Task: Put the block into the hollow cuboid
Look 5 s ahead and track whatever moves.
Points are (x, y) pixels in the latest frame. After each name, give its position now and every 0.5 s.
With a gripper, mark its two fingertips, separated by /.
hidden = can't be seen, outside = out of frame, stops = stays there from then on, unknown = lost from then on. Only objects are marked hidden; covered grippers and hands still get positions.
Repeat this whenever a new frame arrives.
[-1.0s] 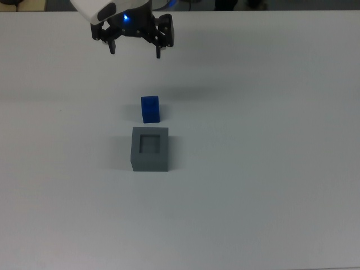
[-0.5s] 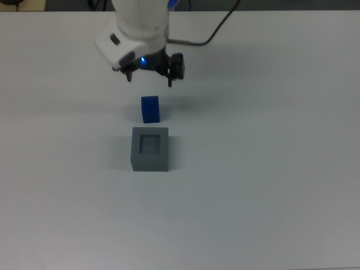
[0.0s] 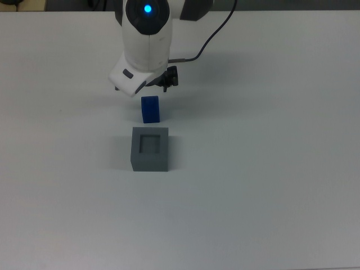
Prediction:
blue block: (150, 109) (149, 109) (151, 110) (146, 105) (143, 117) (147, 132) (148, 136) (148, 137) (148, 140) stops
gripper: (131, 92)/(164, 89) (131, 100)/(160, 100) (144, 101)/(161, 101) (138, 97)/(157, 98) (132, 101)/(152, 102) (139, 120)/(159, 123) (140, 123)/(159, 125) (140, 124)/(159, 126) (134, 123)/(160, 125) (124, 102)/(163, 105) (110, 39)/(152, 44)

